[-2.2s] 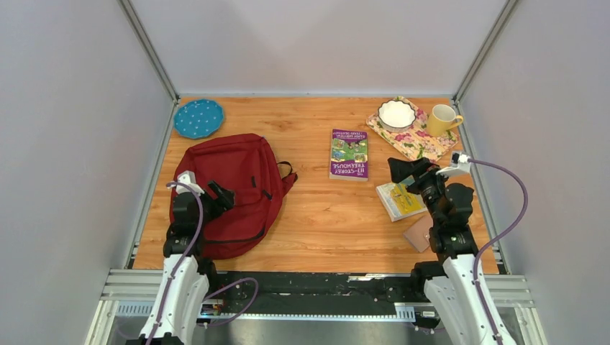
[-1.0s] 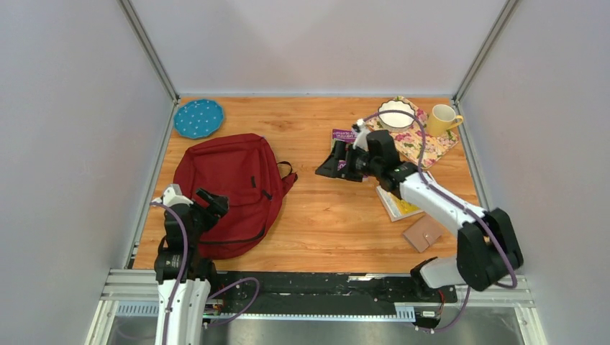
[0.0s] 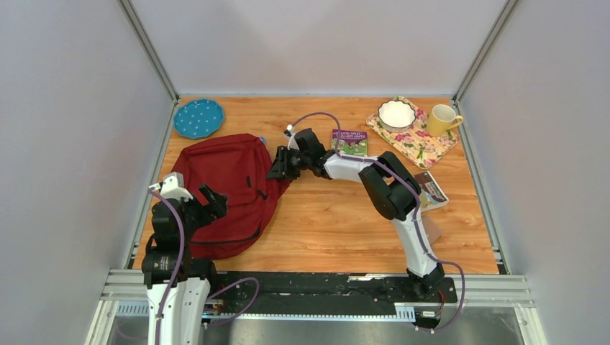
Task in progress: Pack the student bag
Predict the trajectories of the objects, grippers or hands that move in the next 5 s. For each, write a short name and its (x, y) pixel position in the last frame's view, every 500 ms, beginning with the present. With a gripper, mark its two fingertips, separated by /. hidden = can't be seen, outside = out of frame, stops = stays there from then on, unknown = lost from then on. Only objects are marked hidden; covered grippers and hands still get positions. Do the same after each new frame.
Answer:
red backpack: (229, 195) (246, 188) (283, 171) (297, 167) (311, 167) (313, 171) (301, 169) (295, 121) (294, 110) (287, 158) (287, 163)
robot's left gripper: (202, 205)/(224, 196) (212, 201)/(234, 196) (223, 193)/(243, 192) (236, 195)/(253, 194) (259, 199)/(279, 202) (257, 182)/(278, 184) (229, 176)/(253, 175) (214, 179)/(239, 177) (220, 181)/(245, 180) (256, 185)/(278, 188) (276, 201)/(297, 208)
robot's right gripper: (267, 177)/(272, 177) (283, 176)/(283, 176) (330, 176)/(330, 176) (329, 170)/(329, 170) (351, 172)/(351, 172) (350, 175)/(350, 175) (320, 148)/(320, 148) (312, 48)/(312, 48) (318, 113)/(318, 113) (317, 183)/(317, 183) (318, 190)/(318, 190)

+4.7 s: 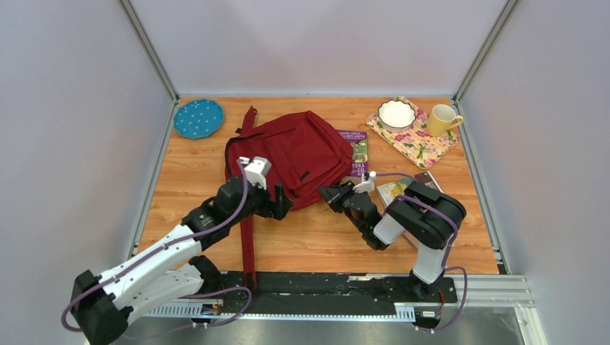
red backpack: (288, 160) (287, 165) (286, 168) (284, 173) (285, 175) (286, 177) (287, 180) (287, 180) (289, 179) (293, 178) (299, 174)
robot's left gripper: (272, 195)/(292, 201) (276, 203)/(296, 209) (282, 216)/(282, 216) (285, 227)/(285, 227) (278, 218)/(292, 227) (278, 211)/(293, 210) (280, 219)/(292, 217) (288, 219)/(292, 218) (292, 217)/(292, 217) (282, 213)/(282, 213) (271, 212)/(271, 212)
robot's right gripper: (319, 187)/(319, 187) (315, 188)/(318, 190) (307, 194)/(316, 200) (304, 201)/(314, 208) (305, 208)/(305, 208) (303, 212)/(303, 212) (302, 212)/(302, 212) (301, 213)/(301, 213) (303, 211)/(303, 211) (309, 207)/(309, 207) (315, 199)/(315, 199)

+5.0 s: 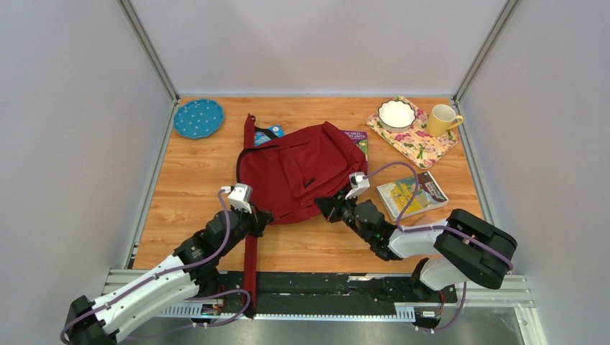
red backpack: (299, 173) (297, 163) (295, 169) (295, 172) (295, 172) (297, 171) (299, 170) (300, 170) (302, 172) (308, 172) (317, 171)
robot's left gripper: (270, 212)/(270, 212) (284, 216)/(284, 216) (299, 224)/(299, 224) (305, 226)/(305, 226) (307, 228)/(307, 228) (290, 219)/(290, 219) (275, 215)/(275, 215) (292, 222)/(292, 222) (301, 224)/(301, 224) (294, 211)/(294, 211) (276, 205)/(276, 205)
robot's right gripper: (316, 198)/(316, 198) (317, 170)/(317, 170) (331, 171)/(344, 176) (342, 180)/(356, 188) (311, 210)/(323, 222) (322, 200)/(322, 200) (337, 183)/(342, 185) (346, 179)/(362, 188) (317, 207)/(329, 221) (338, 195)/(338, 196) (350, 189)/(351, 191)

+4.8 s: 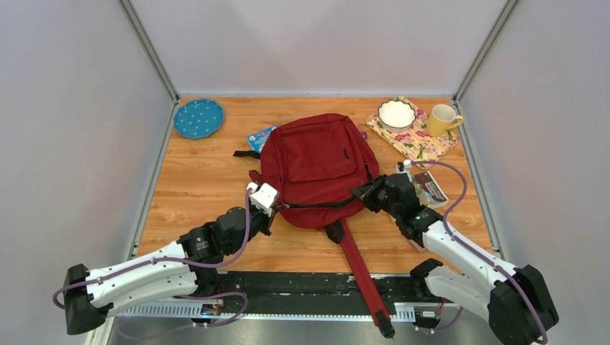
robot's left gripper: (279, 204)/(279, 204) (284, 215)/(284, 215) (292, 217)/(292, 217) (292, 218)/(292, 218) (272, 201)/(272, 201) (261, 190)/(261, 190) (261, 195)/(261, 195) (248, 193)/(265, 198) (231, 171)/(251, 171) (273, 155)/(291, 159) (309, 189)/(322, 203)
robot's right gripper: (353, 189)/(353, 189) (346, 193)/(356, 202) (327, 209)/(339, 227) (318, 211)/(319, 215) (326, 219)/(326, 219) (324, 218)/(324, 218) (324, 219)/(324, 220) (319, 222)/(321, 224) (327, 209)/(344, 215) (367, 186)/(390, 200) (374, 195)/(392, 212)

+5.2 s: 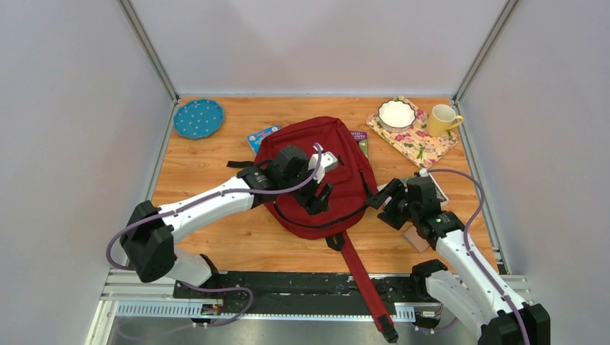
yellow paperback book: (412, 195) (412, 195) (412, 195) (412, 195) (411, 195) (411, 195) (410, 195) (409, 195) (407, 192) (408, 189) (403, 172)
robot's left gripper: (318, 194)/(329, 209) (350, 178)/(360, 194) (389, 165)/(398, 180) (389, 172)/(398, 186) (389, 179)/(398, 191) (390, 181)/(398, 192) (388, 177)/(397, 188) (394, 180)/(402, 189) (394, 180)/(401, 188) (390, 185)/(397, 192) (376, 138)/(380, 147)
robot's right gripper: (366, 201)/(378, 214) (409, 182)/(425, 205) (422, 198)/(433, 224) (412, 196)/(423, 219) (408, 191)/(420, 213) (409, 188)/(420, 209) (431, 179)/(444, 203) (420, 183)/(430, 205) (422, 190)/(423, 194) (424, 185)/(425, 187) (425, 166)/(426, 168)

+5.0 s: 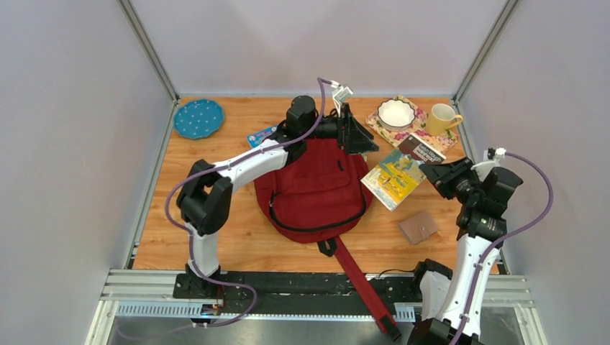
yellow paperback book: (403, 171) (365, 185) (343, 208) (336, 208) (318, 211) (318, 196) (317, 188) (328, 186) (386, 175) (395, 177) (397, 179)
robot's left gripper: (374, 138)/(379, 148) (338, 169)/(346, 180) (339, 177)/(340, 188) (332, 186)/(332, 189) (304, 192)/(307, 194) (301, 179)/(303, 181) (300, 175)/(301, 178) (297, 174)/(303, 180) (308, 196)/(320, 210) (324, 215)/(329, 228) (325, 221)/(328, 227)
robot's right gripper: (422, 165)/(423, 168) (384, 170)/(385, 170) (355, 189)/(356, 188) (349, 186)/(350, 185) (358, 194)/(371, 195) (327, 215)/(337, 217) (325, 202)/(329, 202) (337, 204)/(339, 204) (387, 195)/(390, 197) (401, 199)/(405, 201) (399, 200)/(403, 202)

